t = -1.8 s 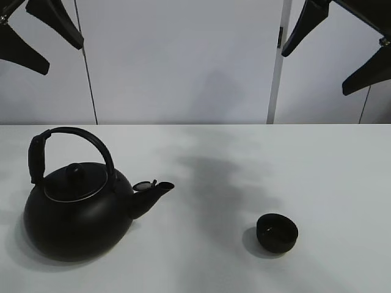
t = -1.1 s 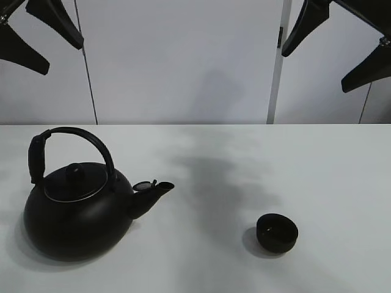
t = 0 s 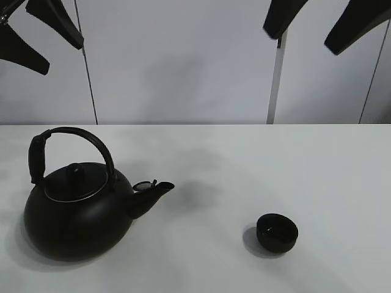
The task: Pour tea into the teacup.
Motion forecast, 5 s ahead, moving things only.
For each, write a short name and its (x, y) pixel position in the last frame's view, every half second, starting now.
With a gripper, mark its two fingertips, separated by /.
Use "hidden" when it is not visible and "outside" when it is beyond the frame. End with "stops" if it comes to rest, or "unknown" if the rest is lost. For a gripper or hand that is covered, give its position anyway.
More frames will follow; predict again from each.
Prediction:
small black teacup: (277, 233) (277, 233) (277, 233) (277, 233) (277, 233) (277, 233) (277, 233) (276, 232) (259, 201) (238, 194) (223, 203)
right gripper: (270, 35)/(331, 51) (241, 125)/(297, 120) (238, 164)/(294, 152) (246, 200)/(300, 183) (250, 229)/(304, 208) (248, 238)/(300, 217) (250, 253)/(302, 231) (259, 247)/(288, 235) (239, 214)/(268, 204) (219, 209)/(244, 196) (206, 220)/(228, 204)

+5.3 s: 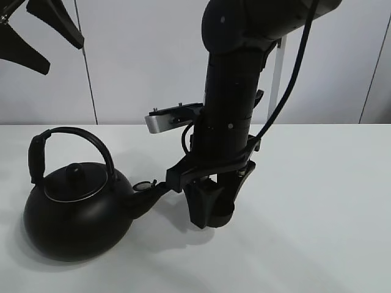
small black teacup: (216, 209) (212, 221) (211, 220) stops
right gripper: (200, 226)/(221, 211) (197, 238)/(218, 222) (195, 237)/(218, 221) (193, 239)/(219, 222) (188, 220)/(222, 198) (226, 159)/(267, 150) (302, 112)/(349, 112) (316, 129)/(365, 129) (312, 127)/(362, 129) (310, 126)/(359, 128) (309, 126)/(358, 128)

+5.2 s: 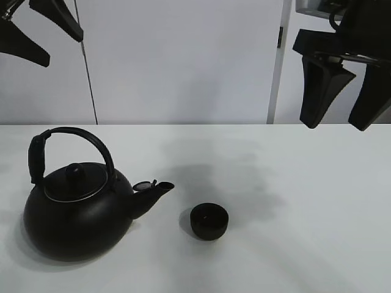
left gripper: (48, 62)/(81, 38) (45, 64)/(85, 36) outside outside outside outside outside outside outside outside (20, 174)/(27, 159)
right gripper: (309, 126)/(358, 128) (308, 124)/(356, 127) (305, 122)/(354, 125) (304, 121)/(352, 124) (302, 119)/(350, 122) (296, 112)/(344, 115) (275, 78)/(318, 81) (269, 56)/(311, 60) (264, 41)/(306, 46) stops

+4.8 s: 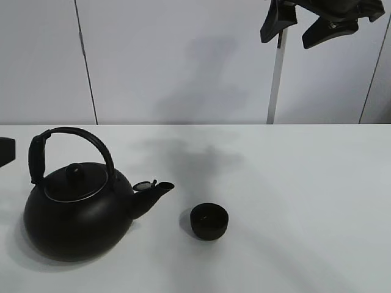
black teapot: (83, 201) (83, 201) (83, 201) (78, 198) (81, 190) (91, 152) (113, 128) (117, 132) (120, 150) (121, 162) (115, 158)
left gripper: (0, 168)/(15, 149) (54, 184)/(51, 175) (56, 179)/(64, 156) (52, 182)/(50, 155) (55, 171)/(58, 142) (63, 127)/(70, 99) (92, 102)/(93, 75) (102, 108)/(101, 78) (107, 128)/(105, 98) (111, 142)/(106, 113) (107, 140)/(99, 110)
right gripper: (263, 41)/(305, 46) (263, 41)/(305, 46) (263, 40)/(305, 46) (263, 39)/(305, 45) (263, 39)/(305, 45) (263, 39)/(305, 45) (264, 45)/(306, 50) (271, 73)/(314, 79) (274, 85)/(318, 91) stops

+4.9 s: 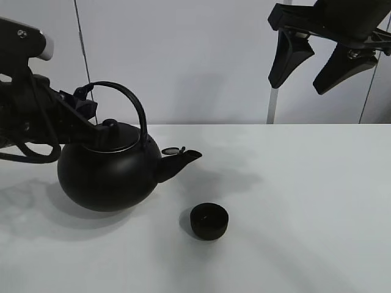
black teapot: (112, 156) (122, 163) (123, 161) (125, 166) (127, 175) (124, 179) (121, 180) (119, 180) (119, 180) (124, 174) (132, 156)
left gripper: (105, 137)/(96, 110) (113, 147)/(110, 112) (117, 141)/(106, 113) (121, 148)/(110, 116) (123, 162)/(116, 122) (122, 168)/(116, 125) (120, 173)/(116, 125) (118, 175)/(116, 125) (118, 175)/(116, 125) (122, 165)/(116, 121) (124, 139)/(111, 108)

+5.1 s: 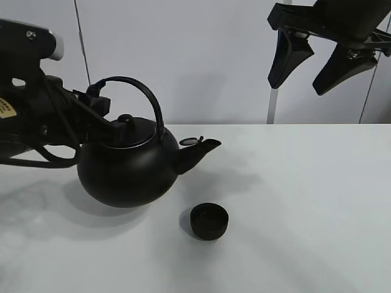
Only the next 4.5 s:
black teapot: (133, 153) (97, 179) (78, 199) (79, 200) stops
left gripper: (123, 134)/(109, 106) (91, 154)/(71, 133) (73, 178)/(53, 152) (63, 187)/(50, 162) (53, 196)/(48, 171) (43, 205)/(46, 181) (6, 133)/(30, 116) (33, 63)/(80, 41) (78, 63)/(129, 45) (89, 86)/(142, 66)
right gripper: (272, 86)/(318, 92) (272, 86)/(317, 92) (272, 86)/(317, 92) (272, 86)/(317, 92) (272, 86)/(317, 92) (272, 86)/(316, 92) (271, 86)/(316, 92) (272, 86)/(316, 93) (273, 89)/(318, 96) (275, 93)/(320, 99)

